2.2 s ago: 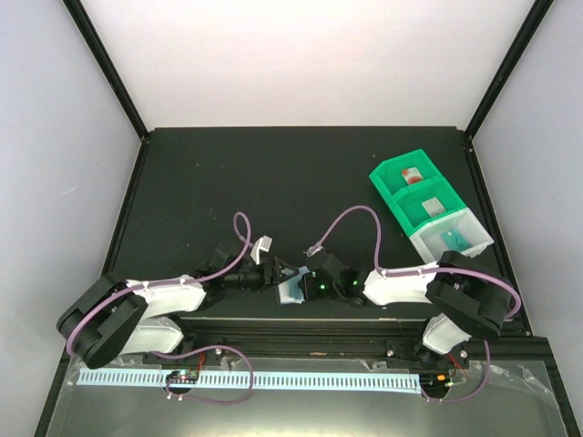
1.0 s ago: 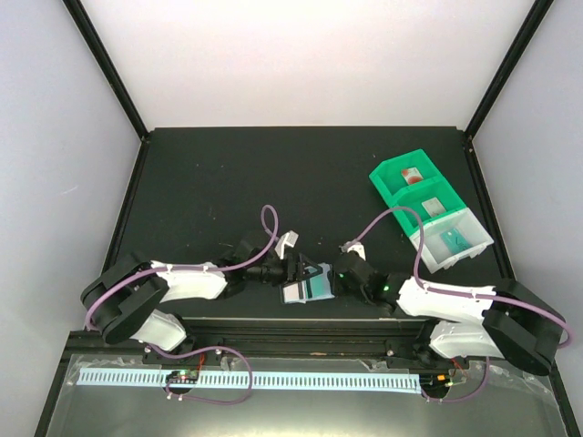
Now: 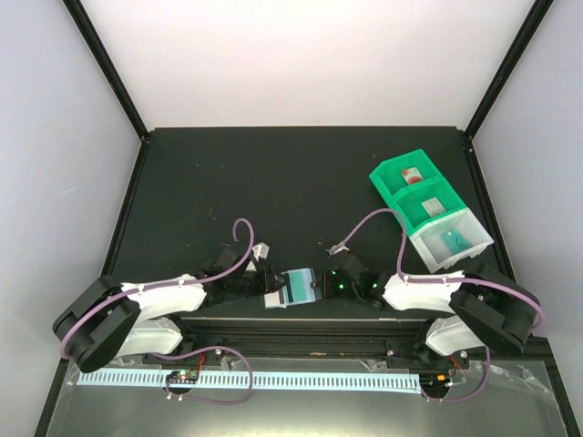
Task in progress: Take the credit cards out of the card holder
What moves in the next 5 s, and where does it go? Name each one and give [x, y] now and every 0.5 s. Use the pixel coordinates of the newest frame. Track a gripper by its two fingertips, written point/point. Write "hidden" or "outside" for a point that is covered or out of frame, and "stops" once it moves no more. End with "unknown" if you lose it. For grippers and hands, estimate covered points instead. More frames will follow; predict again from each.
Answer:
teal credit card: [295, 287] [296, 287] [296, 288] [294, 288] [293, 287] [287, 287] [281, 287] [273, 286] [268, 283] [267, 273] [272, 270]
robot's left gripper: [277, 284]/[287, 281] [281, 283]/[291, 280] [281, 283]/[291, 280] [279, 285]/[289, 281] [284, 285]/[284, 285] [278, 285]/[279, 285] [271, 285]/[271, 285] [264, 282]/[264, 282] [260, 281]/[261, 281] [259, 271]/[259, 271] [263, 268]/[263, 267]
robot's right gripper: [318, 281]/[323, 281] [312, 277]/[321, 276] [305, 279]/[316, 277] [305, 277]/[312, 276] [304, 276]/[309, 275] [303, 275]/[308, 274] [305, 275]/[309, 275] [313, 277]/[318, 276] [312, 266]/[318, 263] [300, 286]/[303, 279] [291, 292]/[294, 276]

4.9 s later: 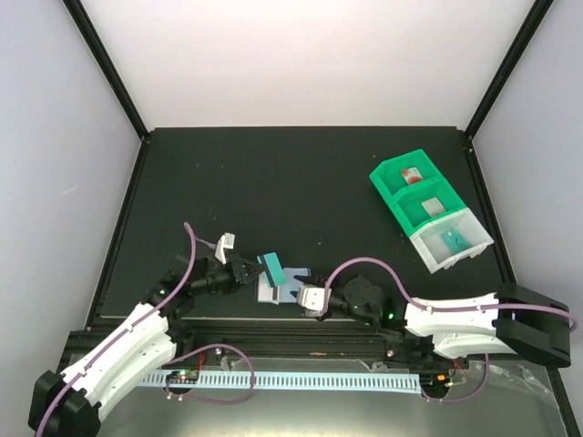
teal credit card: [271, 269] [274, 271] [276, 273] [277, 273] [277, 270] [295, 247] [333, 220] [384, 215] [433, 225] [453, 236] [455, 239]
robot's left gripper: [262, 268]/[263, 268] [265, 269]/[265, 268] [267, 271]/[267, 270] [268, 271]/[268, 271] [261, 263]/[270, 251] [249, 260]/[268, 256] [245, 258]/[267, 258] [236, 249]/[262, 251] [240, 252]/[265, 256] stops
robot's right gripper: [291, 292]/[295, 278] [288, 290]/[290, 275] [282, 287]/[284, 275] [284, 280]/[284, 280] [284, 274]/[284, 274] [298, 253]/[298, 253] [338, 221]/[338, 221] [383, 216]/[384, 216] [437, 221]/[437, 221] [465, 228]/[465, 228] [469, 223]/[469, 223]

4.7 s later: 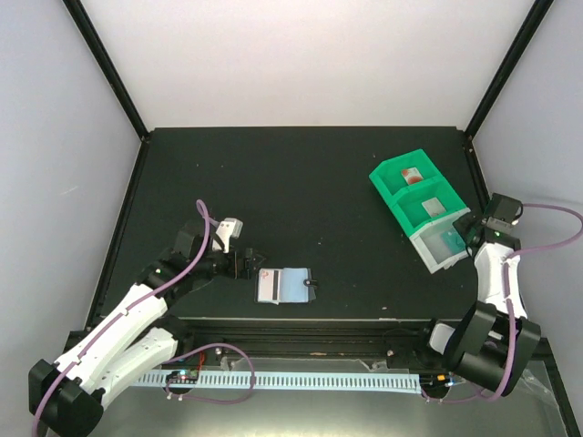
blue card holder: [285, 285] [285, 285] [285, 285] [285, 285] [285, 285] [285, 285] [289, 285] [296, 286] stops
pale pink credit card: [269, 286] [269, 286] [269, 286] [269, 286] [269, 286] [269, 286] [273, 285] [280, 286] stops
robot's left gripper: [242, 254]/[267, 258] [243, 251]/[268, 255] [243, 247]/[268, 251] [243, 248]/[268, 252] [247, 265]/[272, 264] [256, 275]/[273, 272] [260, 282]/[267, 280] [272, 285]/[276, 283] [269, 285]/[278, 281] [273, 284]/[278, 282] [276, 285]/[279, 284]
robot's right gripper: [468, 227]/[468, 227] [466, 224]/[466, 224] [459, 227]/[463, 233] [471, 229]/[476, 238] [452, 211]/[459, 220] [400, 211]/[408, 216] [369, 229]/[376, 232] [341, 240]/[349, 241] [302, 270]/[309, 270] [287, 281]/[294, 281] [288, 284]/[295, 284]

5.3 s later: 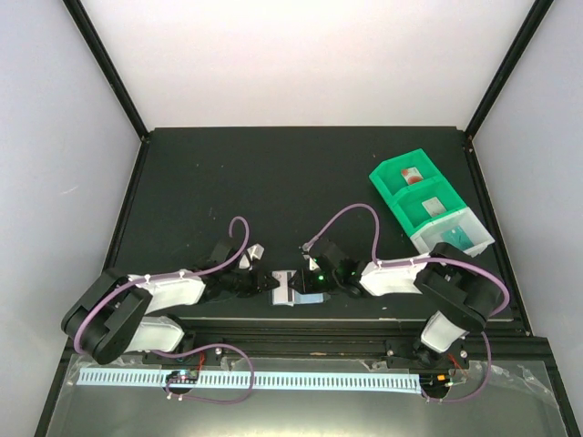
pale pink credit card: [283, 287] [283, 287] [283, 287] [284, 287] [285, 286] [288, 285] [289, 285] [289, 285] [293, 284] [297, 282] [302, 281]
robot's right gripper: [288, 284]/[294, 284] [290, 284]/[295, 284] [289, 284]/[294, 284] [290, 284]/[295, 284] [294, 283]/[295, 284] [299, 283]/[299, 283] [297, 281]/[299, 282] [298, 282]/[298, 282] [305, 279]/[305, 279] [300, 279]/[303, 281] [307, 275]/[307, 275]

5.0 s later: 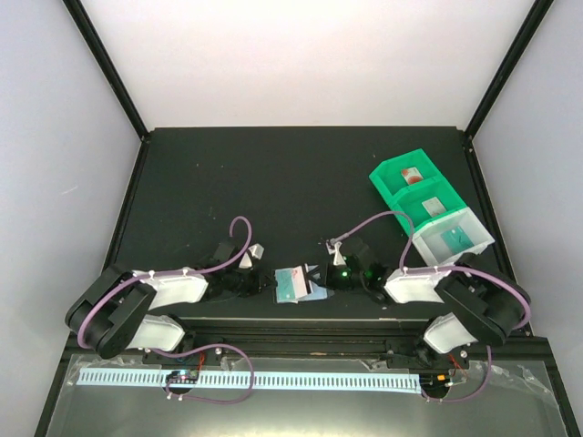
pale pink credit card: [302, 281] [304, 270] [306, 259] [301, 252] [297, 247] [295, 245] [292, 241] [289, 235] [286, 229] [294, 235] [299, 242]
robot's left gripper: [274, 284]/[275, 284] [269, 273]/[276, 272] [267, 248]/[276, 256] [277, 251]/[286, 268] [287, 251]/[297, 270] [285, 249]/[287, 252] [281, 249]/[281, 250] [270, 239]/[270, 240] [273, 232]/[274, 232] [281, 237]/[281, 237] [285, 243]/[285, 243]
robot's right gripper: [308, 275]/[308, 275] [315, 266]/[315, 266] [316, 243]/[316, 243] [309, 244]/[309, 244] [306, 240]/[306, 240] [303, 242]/[303, 242] [296, 236]/[302, 245] [298, 233]/[306, 240] [307, 237]/[314, 237] [310, 239]/[314, 240] [312, 237]/[312, 237]

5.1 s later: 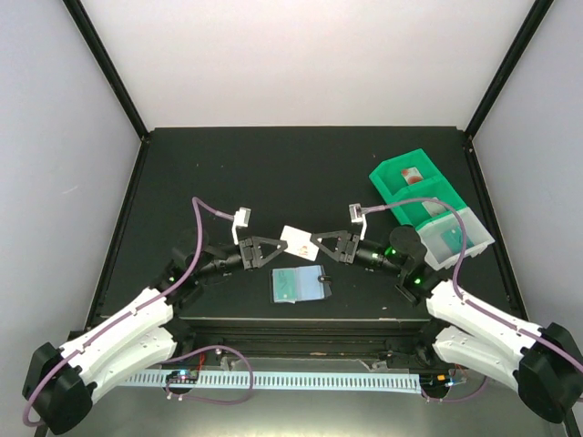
pale pink credit card: [300, 243] [312, 233] [372, 205] [417, 204] [435, 206] stops
robot's left gripper: [285, 244]/[285, 243] [267, 249]/[282, 247] [245, 244]/[269, 247] [245, 246]/[271, 252] [243, 243]/[271, 251] [240, 241]/[268, 248] [238, 240]/[267, 247] [238, 240]/[267, 247] [244, 243]/[272, 248] [254, 250]/[277, 254] [262, 281]/[280, 280]
robot's right gripper: [312, 237]/[312, 237] [325, 229]/[325, 229] [383, 202]/[383, 202] [443, 189]/[443, 189] [444, 196]/[444, 196] [444, 196]/[444, 196] [444, 190]/[448, 195] [449, 197]/[456, 206] [438, 184]/[446, 193] [376, 207]/[384, 211] [317, 257]/[325, 257]

